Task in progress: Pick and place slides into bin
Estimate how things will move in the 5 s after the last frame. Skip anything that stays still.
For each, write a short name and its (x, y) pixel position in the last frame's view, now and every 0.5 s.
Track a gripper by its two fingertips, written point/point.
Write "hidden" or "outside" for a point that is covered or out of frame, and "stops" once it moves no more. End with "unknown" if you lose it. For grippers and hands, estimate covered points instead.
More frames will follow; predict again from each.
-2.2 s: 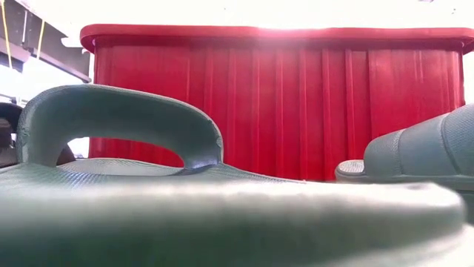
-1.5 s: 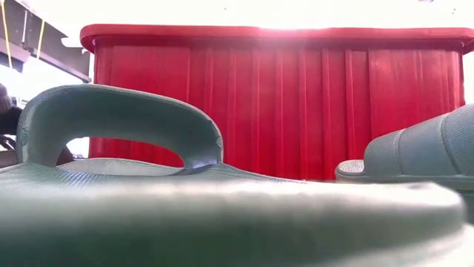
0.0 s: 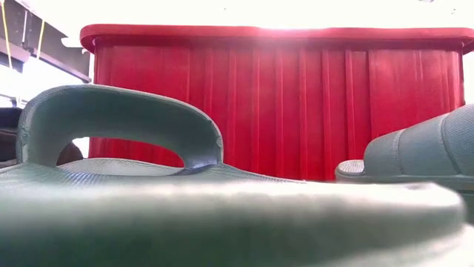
black slide sandal: (21, 146) (16, 146) (13, 146) (13, 146) (13, 146) (13, 146) (13, 146) (12, 146) (7, 143) (19, 129) (101, 72)

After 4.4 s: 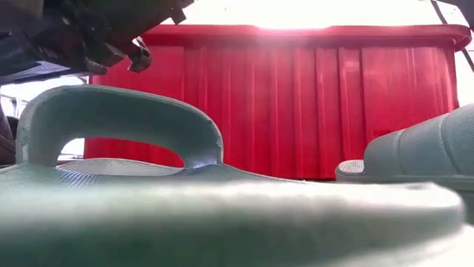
black slide sandal: (2, 141) (85, 84) (167, 27) (207, 26) hidden hidden hidden hidden hidden hidden hidden
right gripper: outside outside outside (211, 41)/(220, 43) (211, 62)/(220, 64) (211, 97)/(220, 99) (205, 104)/(225, 107) (219, 59)/(235, 62) outside outside outside

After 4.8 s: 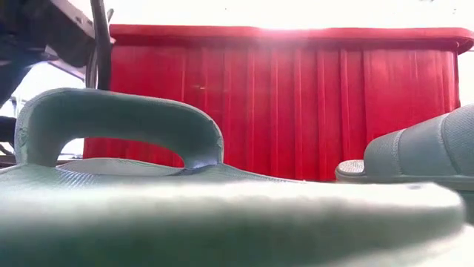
green slide sandal: (170, 182) (170, 182) (170, 182) (185, 185) stops
black slide sandal: (6, 145) (6, 143) (19, 132) hidden (256, 4) hidden hidden hidden hidden hidden hidden
left gripper: outside outside (0, 89)/(6, 88) outside outside outside (231, 115)/(238, 115) (222, 119)/(244, 119) (225, 72)/(239, 75) (232, 14)/(239, 22) outside

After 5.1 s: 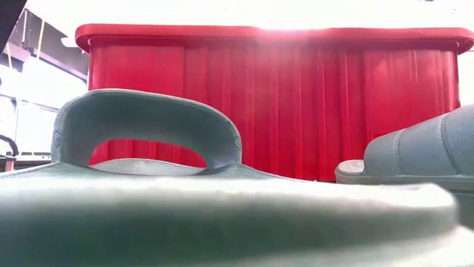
green slide sandal: (437, 167) (430, 167) (400, 165) (378, 133) (341, 0) hidden hidden hidden hidden hidden hidden
right gripper: outside outside (364, 107)/(394, 123) (342, 113)/(353, 130) outside outside outside (256, 108)/(264, 111) (242, 86)/(261, 93) (234, 53)/(253, 60) outside

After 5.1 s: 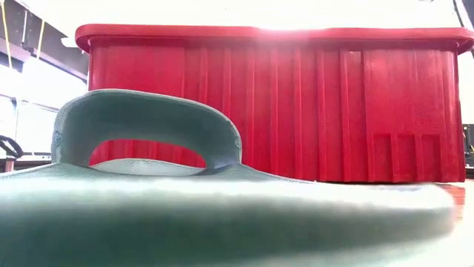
green slide sandal: (185, 185) (185, 185) (185, 185) (185, 185) (154, 185) (141, 182) (133, 179) (215, 119) hidden hidden hidden
left gripper: outside outside outside (181, 102)/(178, 82) (151, 113)/(147, 101) (128, 128)/(124, 118) (108, 142)/(106, 133) (147, 89)/(142, 80) outside outside (281, 78)/(289, 78)

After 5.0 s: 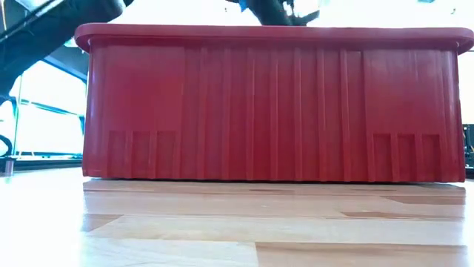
left gripper: (281, 78)/(289, 78) (263, 115)/(278, 115) (263, 82)/(281, 82) outside outside outside outside outside outside outside outside

